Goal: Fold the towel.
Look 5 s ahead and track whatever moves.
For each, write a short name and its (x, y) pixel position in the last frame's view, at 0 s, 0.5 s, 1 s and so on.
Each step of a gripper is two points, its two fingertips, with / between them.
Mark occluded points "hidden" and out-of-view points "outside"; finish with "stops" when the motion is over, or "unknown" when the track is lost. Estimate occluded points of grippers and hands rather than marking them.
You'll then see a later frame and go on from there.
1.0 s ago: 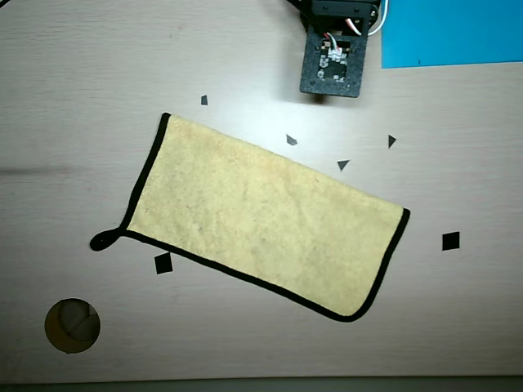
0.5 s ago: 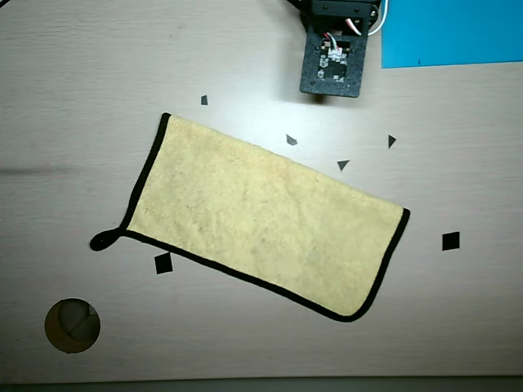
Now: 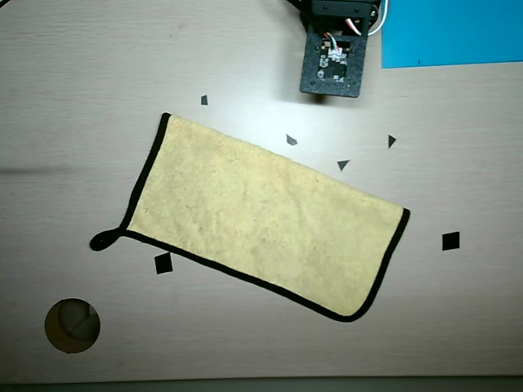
yellow towel with black trim: (266, 217) (266, 217) (266, 217) (266, 217) (266, 217) (266, 217) (266, 217) (266, 218) (264, 219) (270, 226) (290, 236)
gripper: (319, 46)/(319, 46) (319, 46)/(319, 46) (319, 47)/(319, 47) (258, 60)/(259, 62) (215, 107)/(201, 130) (189, 120)/(173, 141) (185, 122)/(172, 139) (186, 140)/(175, 156) (187, 149)/(187, 149) (181, 173)/(181, 173) (244, 208)/(244, 208)

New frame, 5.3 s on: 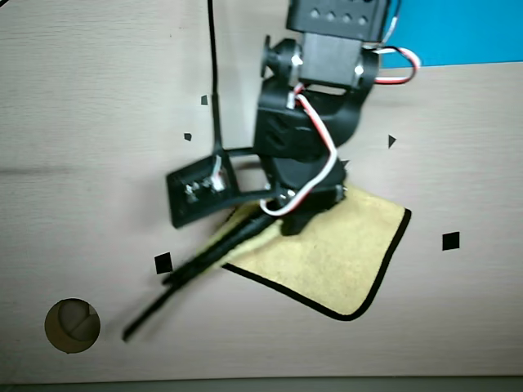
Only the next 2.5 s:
yellow towel with black trim: (302, 243) (321, 243) (344, 241) (349, 239) stops
gripper: (281, 232)/(281, 232) (349, 223)/(349, 223) (395, 239)/(395, 239) (390, 228)/(414, 252) (402, 222)/(435, 260) (366, 130)/(374, 141)

